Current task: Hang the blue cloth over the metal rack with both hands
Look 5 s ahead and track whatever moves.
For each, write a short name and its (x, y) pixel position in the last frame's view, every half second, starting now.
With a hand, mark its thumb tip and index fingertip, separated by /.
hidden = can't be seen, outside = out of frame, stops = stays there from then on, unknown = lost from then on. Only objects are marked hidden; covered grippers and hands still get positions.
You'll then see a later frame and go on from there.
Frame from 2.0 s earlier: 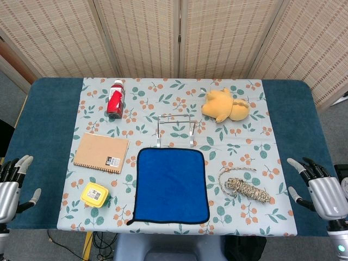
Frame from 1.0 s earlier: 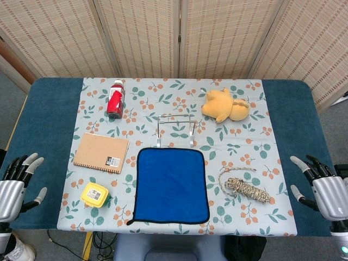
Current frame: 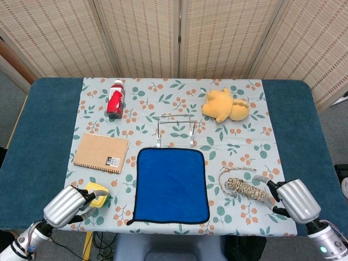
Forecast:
left robot hand: (95, 209)/(107, 194) (116, 221)/(129, 208) (123, 222)/(135, 212) (129, 223)/(142, 212) (132, 223)/(145, 213) (136, 219)/(147, 211) (139, 217)/(145, 211) (139, 216)/(144, 212) (139, 216)/(144, 212) (139, 216)/(143, 212) (140, 209)/(144, 205)
right robot hand: (264, 200)/(255, 178) (240, 215)/(227, 199) (227, 217)/(214, 203) (222, 218)/(208, 203) (221, 219)/(207, 204) (220, 219)/(207, 204) (217, 218)/(205, 204) (213, 220)/(201, 208) (208, 219)/(195, 209) (201, 215)/(194, 209) (201, 208)/(196, 203)

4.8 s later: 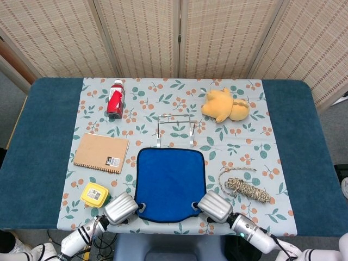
blue cloth with grey backing: (170, 184) (171, 178) (179, 164) (180, 150) (180, 138) (181, 129) (181, 125) (177, 120) (174, 119) (175, 126) (177, 133)
left robot hand: (138, 215)/(142, 210) (142, 200)/(148, 196) (152, 168)/(156, 161) (157, 143)/(159, 135) (156, 121)/(157, 114) (154, 110)/(155, 102) (154, 104)/(154, 98) (147, 97)/(147, 91) (142, 95)/(142, 89) (142, 101)/(143, 85) (139, 111)/(140, 81)
right robot hand: (200, 214)/(194, 209) (203, 199)/(198, 194) (211, 169)/(208, 163) (215, 146)/(213, 140) (214, 128)/(213, 122) (215, 113)/(213, 107) (215, 107)/(214, 101) (209, 104)/(208, 98) (202, 105)/(200, 99) (201, 111)/(197, 90) (206, 116)/(201, 83)

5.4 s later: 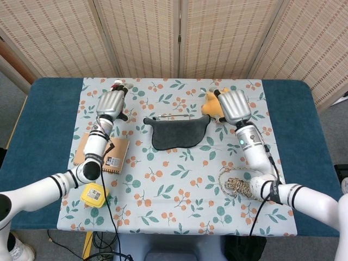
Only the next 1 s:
left robot hand: (134, 119)/(132, 85) (97, 136)/(95, 104) (60, 162)/(55, 129)
right robot hand: (211, 116)/(211, 90) (247, 139)/(246, 121) (282, 167)/(280, 150)

